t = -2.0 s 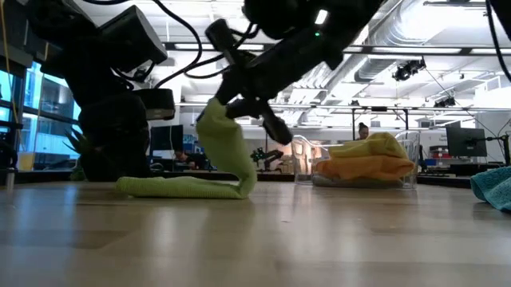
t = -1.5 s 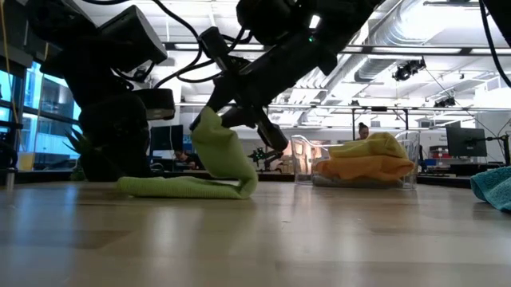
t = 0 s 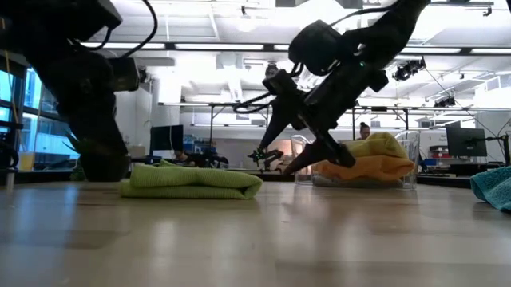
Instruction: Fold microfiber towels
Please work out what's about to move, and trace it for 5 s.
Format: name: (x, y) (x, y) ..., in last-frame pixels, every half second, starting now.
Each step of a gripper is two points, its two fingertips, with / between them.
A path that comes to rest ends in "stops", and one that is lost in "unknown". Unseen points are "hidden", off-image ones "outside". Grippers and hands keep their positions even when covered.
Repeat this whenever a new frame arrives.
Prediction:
light green towel: (191, 182) (193, 182) (195, 182) (211, 170) (249, 140) (287, 110) (326, 102) (334, 106) (348, 134) (359, 138) (359, 140)
robot's left gripper: (125, 156)/(125, 156) (127, 180)/(127, 180) (145, 198)/(145, 198) (148, 197)/(148, 197) (157, 178)/(157, 178) (162, 118)/(162, 118) (165, 120)/(165, 120) (185, 89)/(185, 89) stops
robot's right gripper: (262, 150)/(284, 173) (243, 167)/(266, 190) (233, 173)/(258, 199) (228, 181)/(250, 203) (251, 191)/(251, 191) (284, 89)/(284, 90) (340, 72)/(340, 72) (337, 70)/(337, 70) (354, 118)/(354, 118) (384, 136)/(384, 136) (381, 143)/(385, 145)

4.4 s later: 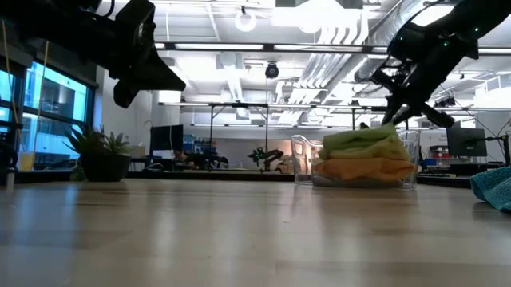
robot's left gripper: (185, 89)/(185, 89) (185, 89)/(185, 89) (185, 89)/(185, 89) (199, 28)/(199, 28) (208, 4)/(208, 4) (208, 6)/(208, 6) (198, 16)/(198, 16) (187, 6)/(187, 6) (173, 10)/(173, 10) (183, 22)/(183, 22) (186, 27)/(186, 27)
robot's right gripper: (379, 129)/(379, 129) (382, 143)/(383, 144) (378, 126)/(399, 135) (370, 67)/(385, 83) (396, 36)/(401, 68) (409, 40)/(411, 74) (409, 63)/(421, 94) (439, 32)/(455, 68) outside outside outside

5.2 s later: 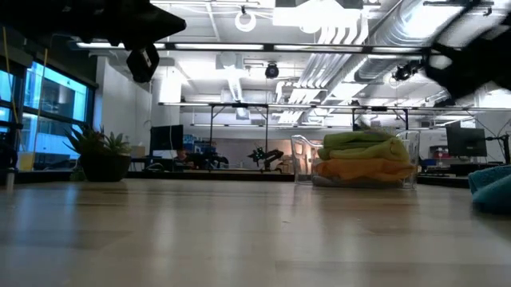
teal towel: (498, 190) (419, 174) (339, 159) (290, 149) (286, 148) stops
robot's left gripper: (186, 27)/(186, 27) (186, 16)/(186, 15) (195, 66)/(187, 61) (215, 63)/(215, 64) (214, 38)/(220, 39) (196, 58)/(196, 51) (205, 54)/(216, 51) (207, 36)/(216, 35) (188, 76)/(186, 82) (211, 57)/(211, 58) (211, 56)/(216, 59)
robot's right gripper: outside (278, 96)/(278, 96) (235, 64)/(235, 64) (222, 43)/(222, 43) stops

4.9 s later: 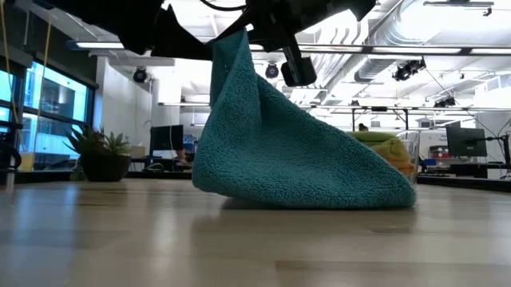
robot's left gripper: (211, 56)/(216, 59) (207, 47)/(208, 48) (212, 51)/(211, 53) (210, 53)/(212, 58) (214, 53)/(215, 57) (213, 54)/(214, 58) (211, 49)/(211, 51) stops

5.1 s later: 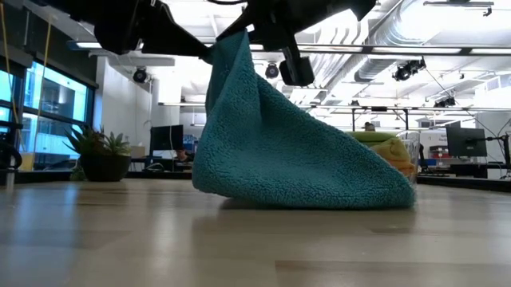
teal towel: (282, 148) (294, 150) (302, 153) (304, 162) (313, 183) stops
robot's left gripper: (211, 54)/(211, 54) (205, 69)/(205, 69) (208, 74)/(208, 74) (208, 77)/(208, 77) (209, 77)/(209, 77) (214, 80)/(215, 79) (224, 79)/(227, 76) (228, 84)/(231, 75) (222, 99)/(222, 85) (220, 96)/(223, 78) (220, 96)/(223, 78)
robot's right gripper: (219, 43)/(219, 43) (277, 31)/(277, 32) (289, 36)/(298, 51) (282, 29)/(295, 54) (279, 24)/(292, 51) (281, 27)/(290, 48) (282, 36)/(283, 37) (332, 57)/(332, 57) (386, 148)/(386, 148) (364, 180)/(379, 191) (354, 193)/(366, 202)

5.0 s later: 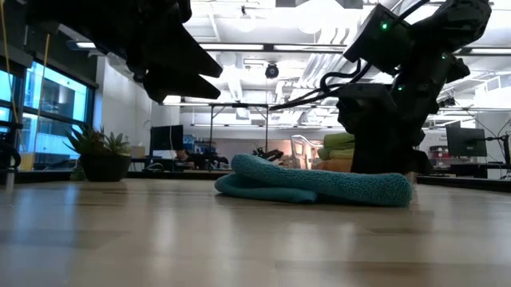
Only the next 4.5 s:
teal towel: (313, 183) (315, 183) (315, 183) (315, 183) (315, 183) (315, 183) (314, 183) (312, 183) (309, 183) (339, 141)
robot's left gripper: (220, 96)/(223, 78) (220, 97)/(222, 79) (218, 100)/(220, 83) (218, 100)/(220, 83) (218, 100)/(221, 84) (218, 100)/(221, 84) (218, 100)/(221, 84) (219, 101)/(223, 85) (220, 101)/(226, 86) (248, 27)/(255, 5)
robot's right gripper: (354, 193)/(366, 202) (358, 193)/(360, 194) (351, 146)/(351, 147) (347, 186)/(361, 197) (355, 188)/(367, 195) (349, 182)/(360, 190) (357, 192)/(366, 198) (355, 197)/(358, 199) (360, 202)/(360, 202) (352, 84)/(352, 84)

